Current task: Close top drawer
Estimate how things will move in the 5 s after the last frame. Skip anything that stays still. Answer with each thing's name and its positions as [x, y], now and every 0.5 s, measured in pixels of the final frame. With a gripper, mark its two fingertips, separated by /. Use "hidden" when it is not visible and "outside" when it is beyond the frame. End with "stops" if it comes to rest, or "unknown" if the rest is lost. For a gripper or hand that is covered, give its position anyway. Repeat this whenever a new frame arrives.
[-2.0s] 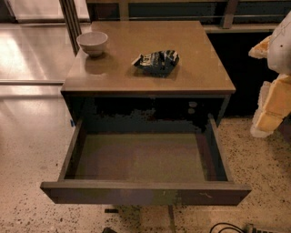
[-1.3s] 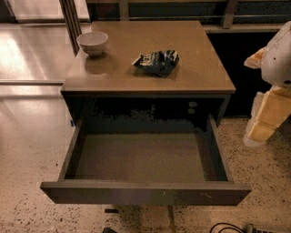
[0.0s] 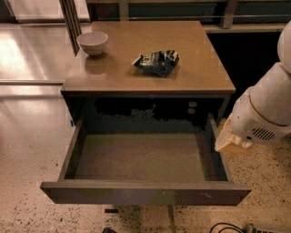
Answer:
grey drawer: [145, 156] [145, 156] [145, 156] [145, 156] [145, 156] [145, 156] [145, 156] [145, 156] [145, 156] [145, 147] [145, 146]
robot gripper: [216, 143]/[216, 150] [214, 151]/[213, 157] [200, 177]/[199, 182] [179, 212]/[179, 217] [172, 223]/[172, 229] [172, 223]/[172, 229] [165, 215]/[164, 220] [161, 206]/[160, 211] [157, 198]/[156, 202] [154, 186]/[153, 190] [153, 184]/[153, 188]

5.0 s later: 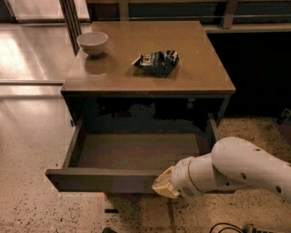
grey drawer: [145, 146] [146, 140] [146, 133] [146, 133] [146, 130] [146, 126] [146, 124] [146, 119] [146, 113] [146, 111] [146, 106]
robot gripper: [153, 184]/[153, 188] [152, 177]/[152, 181] [153, 171]/[152, 175] [151, 167]/[151, 170] [149, 162]/[149, 165] [148, 157]/[148, 160] [149, 154]/[148, 157] [148, 147]/[147, 151] [148, 144]/[147, 147] [148, 142]/[147, 144] [148, 135]/[148, 137]

